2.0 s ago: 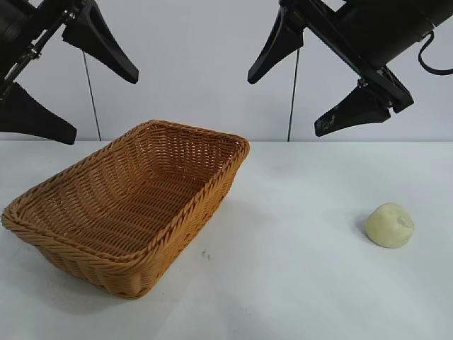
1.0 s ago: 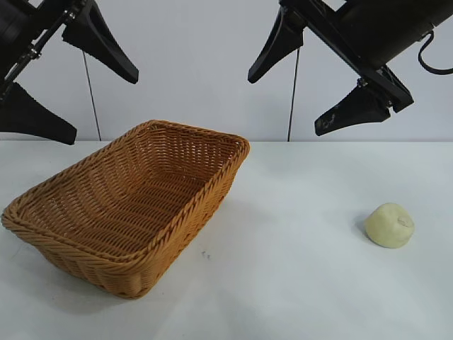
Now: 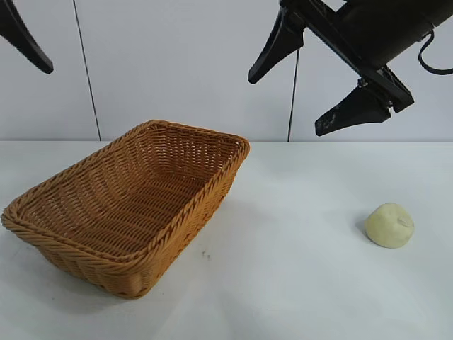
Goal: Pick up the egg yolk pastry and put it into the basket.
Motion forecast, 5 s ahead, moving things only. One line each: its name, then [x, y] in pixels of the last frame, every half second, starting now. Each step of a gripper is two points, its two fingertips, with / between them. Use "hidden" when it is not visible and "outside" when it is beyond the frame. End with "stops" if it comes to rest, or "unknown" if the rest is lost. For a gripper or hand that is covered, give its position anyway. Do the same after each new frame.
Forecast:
brown wicker basket: [127, 207] [127, 207] [127, 207] [127, 207] [127, 207] [128, 207] [131, 205] [147, 194] [167, 179] [196, 187] [203, 210]
robot's left gripper: outside/[43, 80] outside/[21, 140] outside/[50, 195] [13, 254]/[67, 204] [38, 286]/[85, 238] [54, 293]/[97, 247] [72, 276]/[79, 268] [44, 229]/[52, 222] [62, 190]/[71, 186] [95, 190]/[103, 187] [113, 211]/[120, 208]

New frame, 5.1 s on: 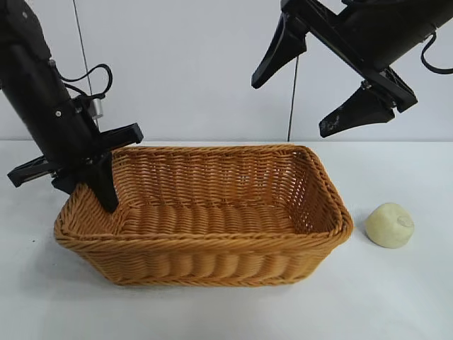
robot's left gripper: [114, 215]/[121, 213] [110, 221]/[128, 215] [93, 222]/[139, 207] [40, 133]/[88, 131] outside outside outside stops
robot's right gripper: [270, 102]/[312, 133] [270, 102]/[312, 132] [270, 102]/[312, 132] [270, 103]/[312, 133] [270, 102]/[312, 132] [270, 102]/[312, 132] [270, 103]/[312, 133] [270, 103]/[312, 133] [275, 97]/[319, 123] [367, 95]/[420, 104] [397, 118]/[450, 128]

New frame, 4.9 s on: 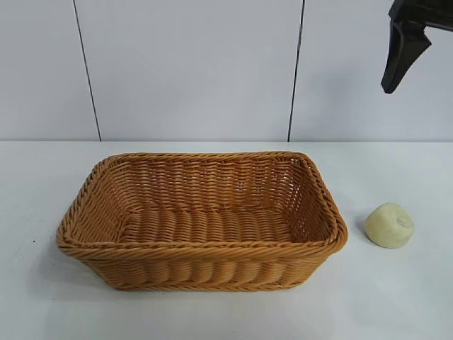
pale yellow egg yolk pastry: [389, 225] [389, 225] [388, 225] [387, 223] [394, 175] [397, 93] [296, 83] [217, 107] [200, 195] [199, 226] [197, 229]
robot's right gripper: [402, 101]/outside [378, 177]/[427, 186] [360, 227]/[406, 237] [373, 234]/[392, 238] [384, 186]/[393, 188] [393, 98]/[402, 100] [280, 92]/[289, 93] [198, 109]/[209, 111] [191, 202]/[200, 202] [182, 224]/[209, 223] [181, 193]/[226, 187]

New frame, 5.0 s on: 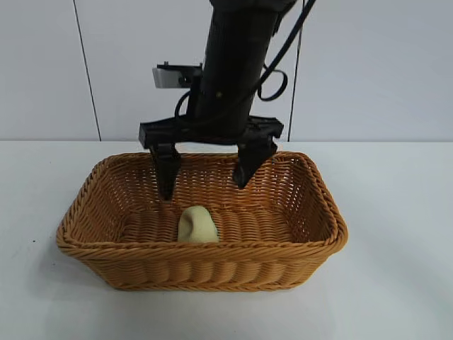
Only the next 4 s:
robot's right gripper: [179, 201]/[225, 195] [189, 102]/[234, 98] [288, 88]/[330, 84] [391, 82]/[435, 83] [423, 109]/outside outside outside stops

